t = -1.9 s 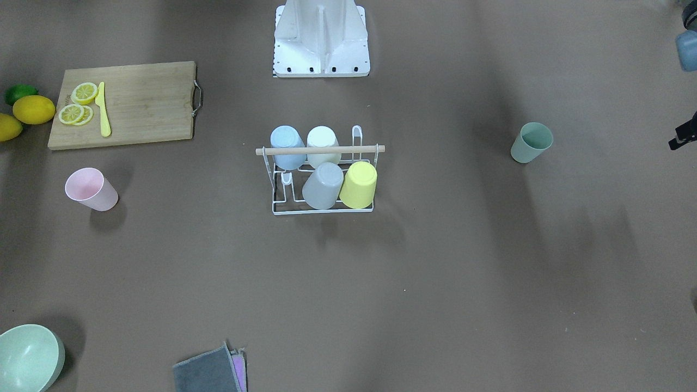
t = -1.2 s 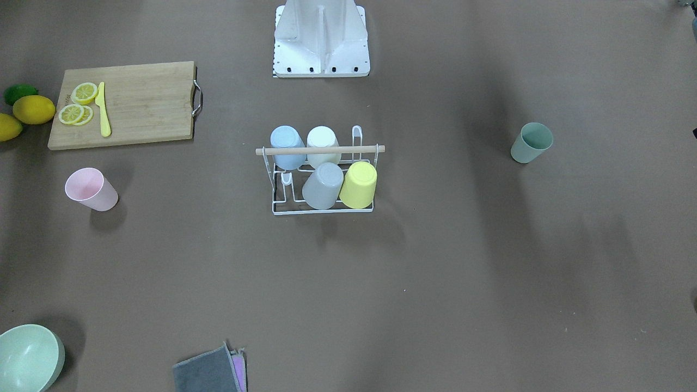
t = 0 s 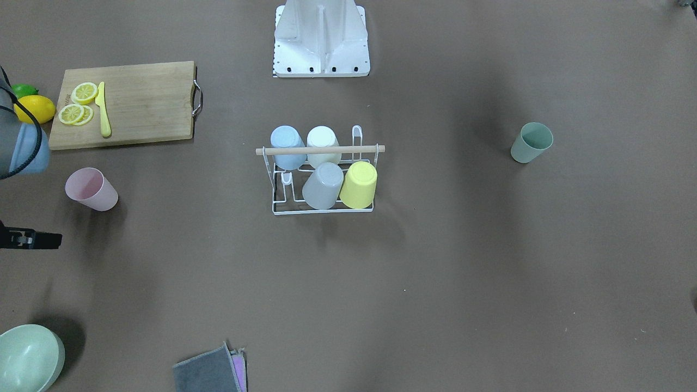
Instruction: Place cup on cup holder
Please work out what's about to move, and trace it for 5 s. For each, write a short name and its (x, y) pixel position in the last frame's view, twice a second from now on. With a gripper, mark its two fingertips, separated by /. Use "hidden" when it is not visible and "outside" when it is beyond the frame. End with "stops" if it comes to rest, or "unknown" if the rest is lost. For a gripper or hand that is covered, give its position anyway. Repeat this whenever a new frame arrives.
robot's left gripper: outside outside outside/(692, 184) outside/(662, 198) (637, 199)/(589, 202) (592, 195)/(548, 195) (570, 177)/(529, 177) (561, 167)/(522, 166) (557, 162)/(519, 160) (558, 156)/(520, 154) (550, 150)/(513, 148)
robot's right gripper: (64, 242)/(17, 237) (92, 247)/(47, 245) (106, 233)/(66, 231) (110, 229)/(70, 226) (113, 220)/(73, 219) (116, 209)/(76, 209) (121, 202)/(82, 202) (120, 196)/(81, 196) (119, 192)/(85, 192) (107, 197)/(77, 198) (103, 224)/(82, 234)

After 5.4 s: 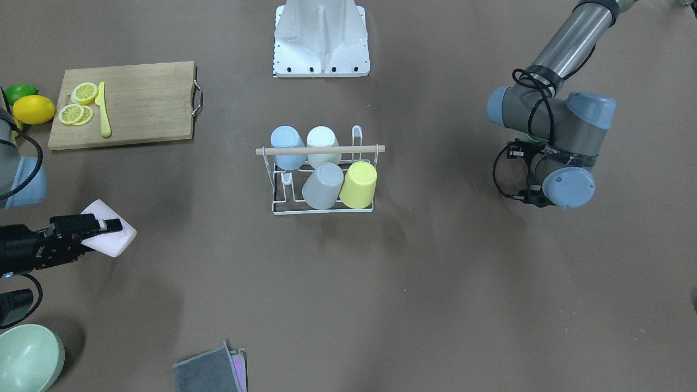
pink cup: (108, 229) (108, 230) (108, 231) (112, 231) (151, 220) (191, 209) (222, 193) (251, 174) (276, 159) (280, 158) (283, 163)
green cup: (531, 143) (549, 153) (568, 163) (585, 175) (600, 209) (614, 243) (607, 252) (594, 253) (567, 246) (474, 194) (404, 153)
robot's left gripper: (543, 144)/(517, 143) (543, 143)/(518, 142) (558, 159)/(531, 160) (591, 184)/(563, 186) (603, 222)/(575, 226) (626, 259)/(599, 261) (656, 286)/(625, 282) (644, 289)/(606, 276) (572, 253)/(531, 234) (485, 203)/(446, 183) (420, 168)/(386, 150)
robot's right gripper: (120, 227)/(108, 242) (132, 215)/(128, 239) (122, 205)/(134, 237) (114, 210)/(129, 251) (155, 202)/(165, 242) (196, 188)/(207, 224) (234, 168)/(248, 202) (263, 146)/(280, 176) (279, 138)/(297, 166) stops

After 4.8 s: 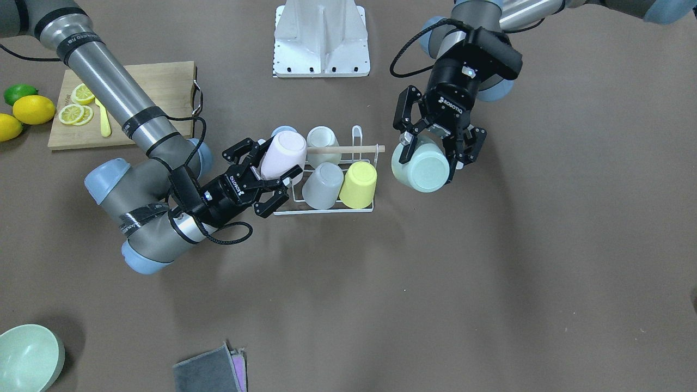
pink cup: (282, 157) (284, 172) (284, 177) (284, 180) stops
green cup: (420, 164) (383, 137) (373, 128) (368, 122) (363, 116) (361, 124) (359, 133) (358, 140) stops
robot's left gripper: (444, 182)/(407, 163) (400, 153)/(367, 136) (383, 134)/(352, 119) (378, 127)/(348, 112) (379, 131)/(349, 118) (380, 136)/(350, 123) (378, 140)/(349, 128) (389, 139)/(348, 124) (401, 144)/(358, 128) (441, 190)/(390, 173) (532, 251)/(479, 242)
robot's right gripper: (283, 137)/(301, 165) (280, 140)/(298, 169) (263, 146)/(285, 186) (234, 166)/(258, 215) (186, 211)/(212, 251) (162, 259)/(165, 244) (188, 230)/(160, 210) (192, 189)/(157, 191) (141, 172)/(109, 190) (60, 174)/(26, 199) outside

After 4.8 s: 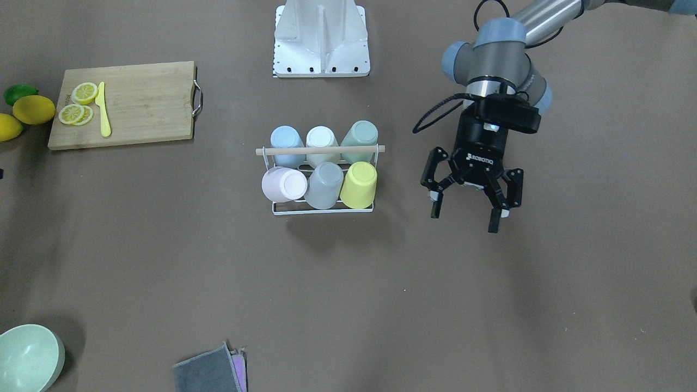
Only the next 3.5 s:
robot's left gripper: (491, 232)/(438, 219) (569, 258)/(518, 256) (604, 243)/(559, 246) (642, 218)/(602, 217) (675, 186)/(635, 182) outside/(660, 154) outside/(668, 145) outside/(666, 146)
robot's right gripper: (7, 177)/outside outside outside outside outside outside outside outside

